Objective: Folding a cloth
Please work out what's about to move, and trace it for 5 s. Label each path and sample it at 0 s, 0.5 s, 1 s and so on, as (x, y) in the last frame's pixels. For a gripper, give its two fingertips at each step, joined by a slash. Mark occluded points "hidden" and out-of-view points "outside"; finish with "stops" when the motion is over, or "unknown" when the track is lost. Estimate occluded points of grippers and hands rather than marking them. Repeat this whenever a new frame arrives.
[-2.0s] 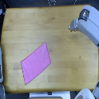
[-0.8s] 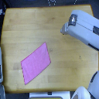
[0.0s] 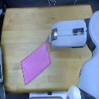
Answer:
pink cloth: (35, 63) (35, 63) (35, 63) (36, 63) (36, 62) (36, 62) (37, 62) (37, 61) (38, 60) (39, 59) (40, 57)
gray robot gripper: (49, 44)/(50, 43) (44, 47)/(45, 47) (42, 50)/(44, 49) (43, 51)/(44, 51) (44, 51)/(45, 51) (45, 51)/(46, 51) (46, 51)/(46, 51) (46, 51)/(47, 50) (47, 49)/(48, 49) (48, 48)/(49, 47) (49, 44)/(49, 44)

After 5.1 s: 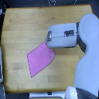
pink cloth: (41, 56) (40, 56) (39, 57) (37, 59) (36, 60) (35, 60) stops
gray robot gripper: (49, 44)/(49, 43) (47, 41)/(47, 41) (44, 42)/(44, 41) (39, 47)/(39, 46) (35, 51)/(35, 50) (32, 53)/(32, 52) (30, 53)/(32, 53) (30, 53)/(32, 52) (29, 53)/(32, 52) (29, 51)/(33, 50) (33, 42)/(38, 41)

